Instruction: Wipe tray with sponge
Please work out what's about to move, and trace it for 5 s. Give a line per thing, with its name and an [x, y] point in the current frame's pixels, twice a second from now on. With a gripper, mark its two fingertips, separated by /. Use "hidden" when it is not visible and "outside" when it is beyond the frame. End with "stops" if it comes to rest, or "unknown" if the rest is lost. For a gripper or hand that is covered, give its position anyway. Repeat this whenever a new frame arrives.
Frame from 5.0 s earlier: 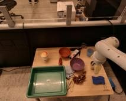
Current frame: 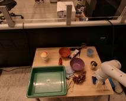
white robot gripper: [98, 89]/[94, 75] [97, 87]/[96, 76] [95, 84]/[98, 77] [94, 82]/[100, 78] [96, 81]/[100, 77] [100, 86]/[98, 74] [100, 88]/[96, 74] [100, 87]/[97, 75] [100, 87]/[97, 75] [101, 86]/[98, 75] [101, 85]/[99, 76]

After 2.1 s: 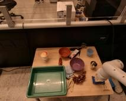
white robot gripper: [97, 82]/[100, 76] [101, 88]/[97, 74] [100, 88]/[96, 74] [100, 87]/[97, 75] [101, 86]/[98, 75] [101, 85]/[98, 76] [101, 85]/[99, 76] [101, 84]/[99, 75] [101, 84]/[99, 75] stops

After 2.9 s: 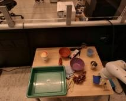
blue sponge: [99, 80] [99, 79] [99, 79] [99, 79] [99, 78] [99, 78] [99, 78] [98, 77] [98, 77] stops
white robot gripper: [101, 85]/[99, 76] [101, 84]/[99, 75] [101, 84]/[99, 75] [101, 83]/[99, 75] [101, 83]/[99, 74] [101, 83]/[99, 74] [101, 82]/[98, 74] [101, 82]/[98, 73] [101, 81]/[98, 73] stops

